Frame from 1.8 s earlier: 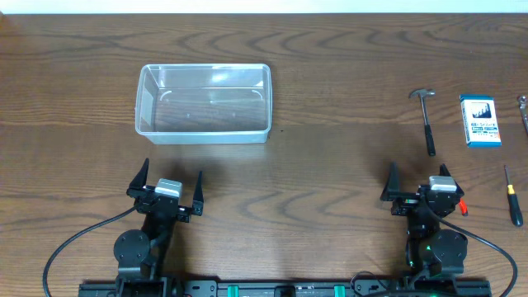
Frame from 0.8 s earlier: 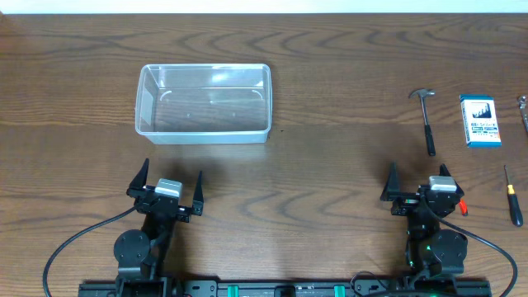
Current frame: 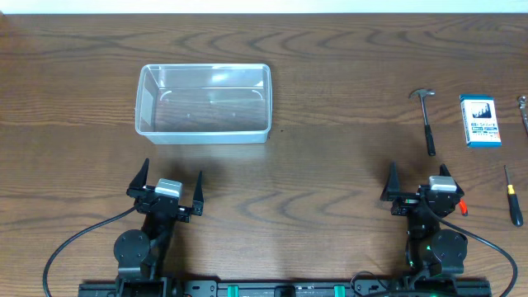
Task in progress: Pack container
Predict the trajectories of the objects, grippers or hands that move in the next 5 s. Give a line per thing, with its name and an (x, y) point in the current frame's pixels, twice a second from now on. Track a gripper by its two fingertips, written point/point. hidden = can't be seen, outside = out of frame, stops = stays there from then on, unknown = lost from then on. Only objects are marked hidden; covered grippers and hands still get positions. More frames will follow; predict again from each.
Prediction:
robot's left gripper: (156, 162)/(200, 172) (156, 162)/(200, 172) (156, 162)/(200, 172) (156, 162)/(200, 172) (156, 162)/(200, 172) (155, 162)/(200, 172) (155, 162)/(200, 172) (155, 162)/(200, 172) (154, 160)/(198, 169) (66, 155)/(123, 143) (78, 114)/(126, 105)
robot's right gripper: (393, 163)/(440, 165) (393, 163)/(440, 165) (393, 163)/(440, 165) (385, 163)/(426, 165) (371, 164)/(405, 157) (372, 93)/(420, 90) (291, 108)/(336, 90) (296, 102)/(344, 89) (300, 118)/(347, 106) (292, 112)/(339, 105) (289, 107)/(336, 101)

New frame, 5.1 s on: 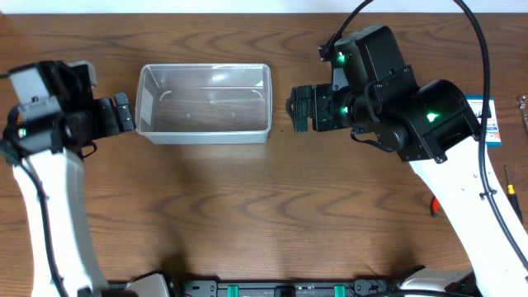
robot's left gripper: (85, 117)/(130, 107) (61, 76)/(110, 70) (78, 80)/(122, 74) (98, 99)/(136, 88) (103, 104)/(141, 97) (123, 106)/(158, 106) (124, 106)/(160, 108) (124, 103)/(158, 105) (132, 114)/(163, 115) (136, 114)/(159, 115) (140, 111)/(153, 111)
robot's right gripper: (288, 105)/(335, 100) (283, 93)/(330, 89) (261, 80)/(305, 71) (254, 101)/(294, 95) (251, 107)/(289, 101) (253, 108)/(291, 107) (256, 113)/(284, 113) (252, 112)/(282, 113) (253, 112)/(280, 113) (258, 112)/(275, 112) (266, 108)/(269, 108)

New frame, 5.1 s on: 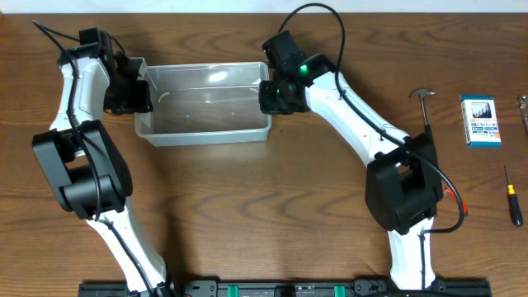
clear plastic container: (203, 103) (205, 104) (211, 104) (236, 100) (264, 102) (287, 113) (295, 119) (297, 118) (297, 125) (294, 126) (290, 124)
robot's left gripper: (139, 108)/(151, 108) (146, 102)/(146, 102) (153, 101)/(154, 101) (180, 99)/(180, 99) (208, 103)/(208, 103) (231, 115)/(232, 115) (238, 126)/(238, 126) (225, 126)/(258, 129) (205, 99)/(239, 101) (164, 68)/(203, 69) (164, 69)/(203, 70)
robot's right gripper: (268, 107)/(271, 107) (271, 105)/(271, 105) (277, 103)/(278, 103) (300, 99)/(301, 99) (330, 107)/(331, 107) (356, 121)/(356, 121) (364, 126)/(365, 126) (364, 125)/(365, 125) (365, 131)/(365, 131) (360, 135)/(360, 135) (357, 127)/(357, 127)

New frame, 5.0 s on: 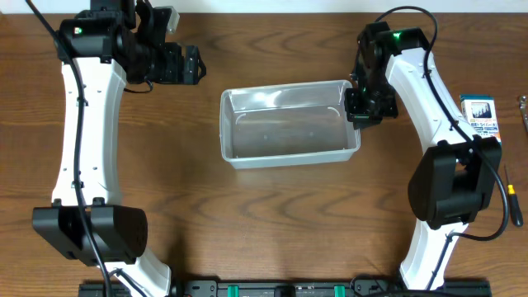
robot's right gripper: (357, 127)/(357, 127) (358, 127)/(358, 127) (360, 132)/(360, 132) (358, 131)/(359, 131) (353, 131)/(365, 131) (353, 115)/(366, 114) (356, 88)/(356, 88) (348, 89)/(348, 89) (341, 77)/(341, 77) (330, 77)/(330, 77) (334, 83)/(334, 83)

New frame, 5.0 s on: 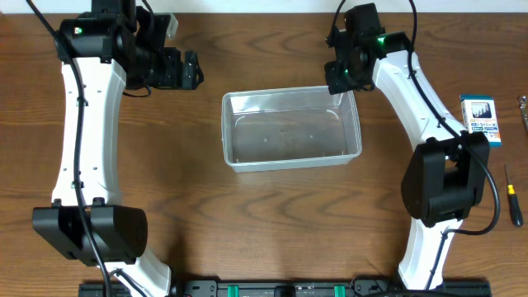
robot's left gripper: (161, 76)/(201, 76) (161, 77)/(201, 78) (161, 77)/(201, 78) (161, 77)/(201, 78) (159, 77)/(199, 78) (133, 72)/(177, 75) (61, 82)/(110, 77) (53, 85)/(103, 79) stops
robot's right gripper: (334, 83)/(334, 83) (336, 81)/(336, 81) (335, 83)/(335, 83) (339, 85)/(339, 85) (343, 84)/(343, 84) (342, 56)/(356, 53) (390, 45)/(439, 45) (437, 93)/(484, 100) (443, 95)/(490, 92) (415, 114)/(453, 111) (407, 108)/(443, 106)

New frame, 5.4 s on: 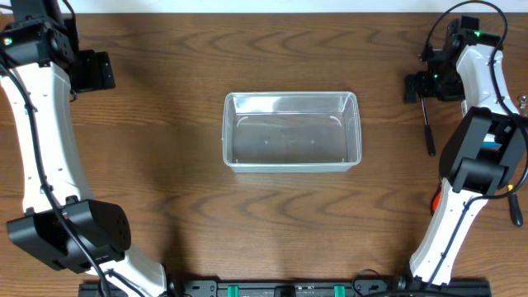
small black-handled hammer: (426, 120) (426, 120) (426, 120) (426, 120) (426, 121) (427, 125) (390, 94) (358, 83) (333, 103) (314, 114) (299, 120)
robot's right gripper: (406, 101)/(442, 99) (403, 105)/(439, 103) (404, 105)/(440, 104) (406, 105)/(436, 105) (418, 105)/(425, 105) (424, 110)/(425, 110) (415, 60)/(416, 60) (319, 77)/(319, 76) (310, 103)/(310, 102) (295, 118)/(295, 117) (281, 123)/(281, 123)

